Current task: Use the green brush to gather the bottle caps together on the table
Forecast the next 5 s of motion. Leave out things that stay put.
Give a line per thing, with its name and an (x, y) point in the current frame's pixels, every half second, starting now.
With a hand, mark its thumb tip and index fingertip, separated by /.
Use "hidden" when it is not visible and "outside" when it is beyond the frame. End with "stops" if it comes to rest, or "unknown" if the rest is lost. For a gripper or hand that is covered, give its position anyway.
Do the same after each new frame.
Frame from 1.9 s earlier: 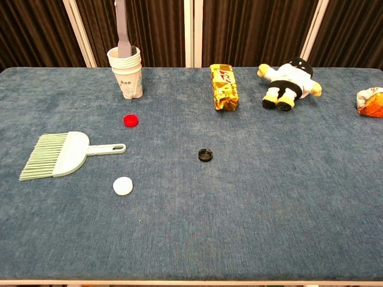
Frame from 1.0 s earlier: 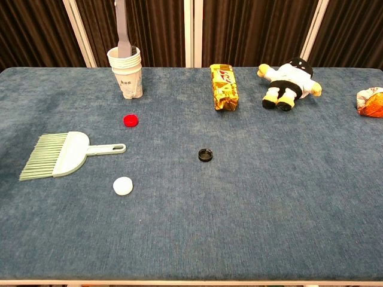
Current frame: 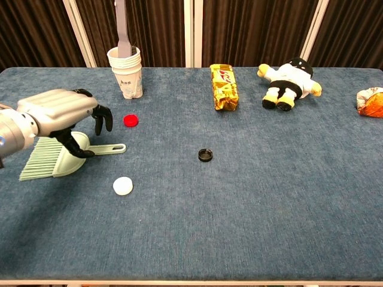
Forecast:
green brush: (66, 154) (66, 154) (66, 155) (65, 150) (72, 128) (104, 114) (130, 110) (151, 118) (174, 115) (184, 113) (189, 124)
red bottle cap: (130, 121) (130, 121) (130, 121) (130, 121) (130, 121) (130, 121) (130, 121) hidden (174, 130) (174, 131) (177, 140)
five-fingered robot hand: (93, 154)/(109, 129) (95, 159)/(109, 139) (98, 158)/(109, 143) (98, 148)/(106, 133) (101, 118)/(107, 102) (128, 100)/(132, 86) (154, 96)/(156, 83) (175, 103)/(178, 90) (199, 96)/(204, 81) (209, 93)/(212, 79) (216, 106)/(220, 93)

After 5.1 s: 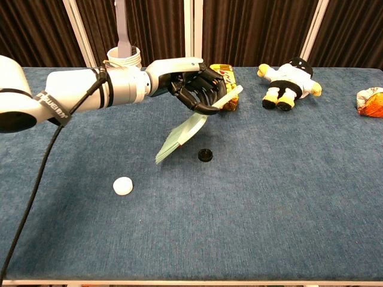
green brush: (190, 128) (206, 137) (160, 112) (124, 132) (132, 156) (143, 158) (172, 143) (149, 141) (165, 147) (196, 142) (153, 121)
red bottle cap: (178, 143) (191, 161) (191, 161) (191, 161) (191, 161) (191, 161) (191, 161) (191, 161) (191, 161) hidden (202, 157)
white bottle cap: (123, 186) (123, 186) (123, 186) (123, 186) hidden hidden (150, 172) (146, 175) hidden hidden (188, 164)
black bottle cap: (205, 155) (205, 155) (205, 155) (205, 155) (205, 155) (205, 155) (205, 155) (205, 155) (205, 155) hidden (213, 150)
five-fingered robot hand: (218, 111)/(223, 97) (238, 114)/(244, 97) (185, 88)/(187, 72) (150, 109)/(150, 93) (160, 137)/(159, 119) (171, 138)/(169, 121) (201, 122)/(198, 104) (177, 119)/(174, 102) (193, 125)/(190, 109) (226, 121)/(222, 105) (185, 105)/(184, 89)

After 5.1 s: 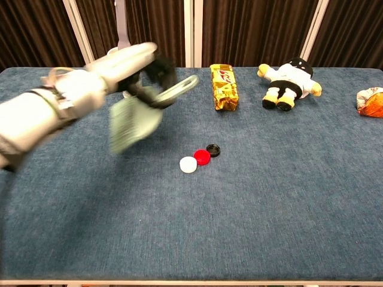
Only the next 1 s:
green brush: (141, 117) (108, 148) (108, 148)
five-fingered robot hand: (174, 102)/(172, 85) (125, 148)/(147, 117) outside

